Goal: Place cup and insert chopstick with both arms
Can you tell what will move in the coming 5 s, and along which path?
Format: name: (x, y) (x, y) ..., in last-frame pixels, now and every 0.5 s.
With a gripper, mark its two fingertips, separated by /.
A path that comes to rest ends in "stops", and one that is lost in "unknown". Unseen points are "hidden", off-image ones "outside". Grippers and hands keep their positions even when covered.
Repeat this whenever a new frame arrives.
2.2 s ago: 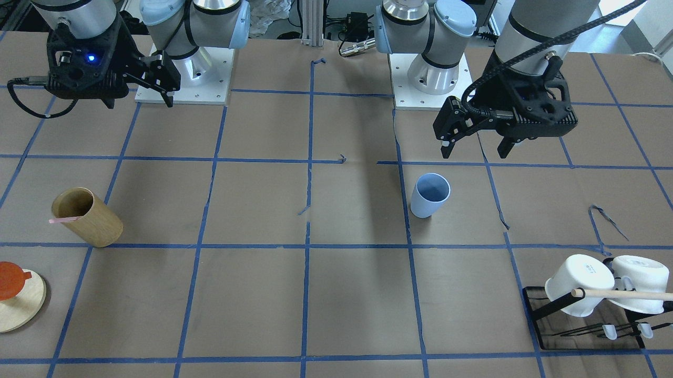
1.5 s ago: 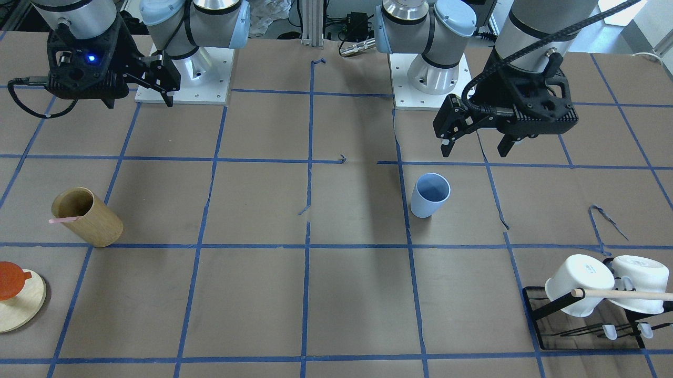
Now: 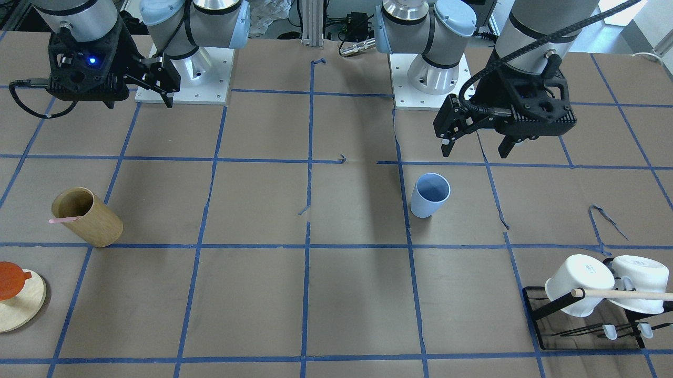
light blue cup: (429, 195) (429, 195) (429, 195) (426, 196) (410, 200) (395, 204) (373, 209) (342, 218) (311, 227) stops
pink chopstick: (76, 219) (76, 219) (76, 219) (76, 219) (76, 219) (76, 219) (76, 218) (76, 215) (77, 211) (72, 204) (104, 203)
robot's left gripper: (498, 154)/(446, 153) (506, 167)/(461, 165) (483, 182)/(445, 181) (466, 184)/(432, 184) (448, 187)/(432, 188) (431, 193)/(430, 193) (378, 205)/(376, 206) (346, 222)/(344, 222) (328, 220)/(326, 221) (329, 220)/(320, 221) (365, 216)/(325, 218)
robot's right gripper: (169, 104)/(116, 105) (146, 121)/(89, 119) (101, 164)/(41, 167) (86, 199)/(33, 207) (78, 221)/(30, 229) (64, 229)/(43, 233) (63, 228)/(44, 231) (63, 229)/(57, 230) (57, 220)/(52, 221) (49, 203)/(43, 204) (17, 188)/(9, 189)

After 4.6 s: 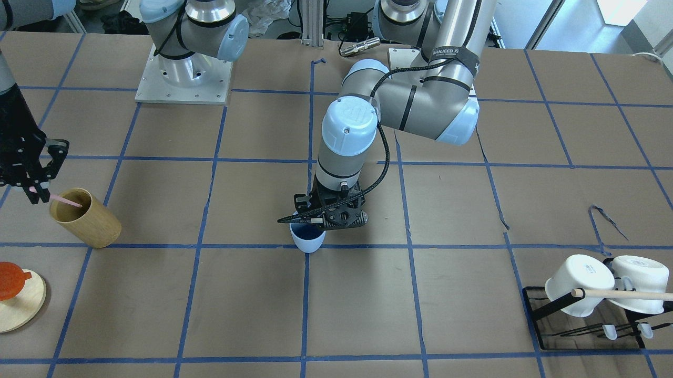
pink chopstick: (70, 203) (113, 204) (156, 205) (199, 206) (246, 211) (294, 217) (299, 223) (301, 229) (301, 233) (301, 237) (301, 238)
robot's left gripper: (334, 219)/(316, 221) (379, 214)/(336, 215) (473, 187)/(424, 185) (505, 160)/(453, 160) stops
robot's right gripper: (46, 201)/(39, 202) (10, 183)/(2, 184) (63, 185)/(55, 186) (181, 200)/(174, 201) (264, 210)/(258, 211) (291, 212)/(286, 213) (294, 213)/(289, 214) (305, 210)/(283, 212) (309, 199)/(253, 200) (269, 183)/(213, 179) (206, 168)/(153, 160)

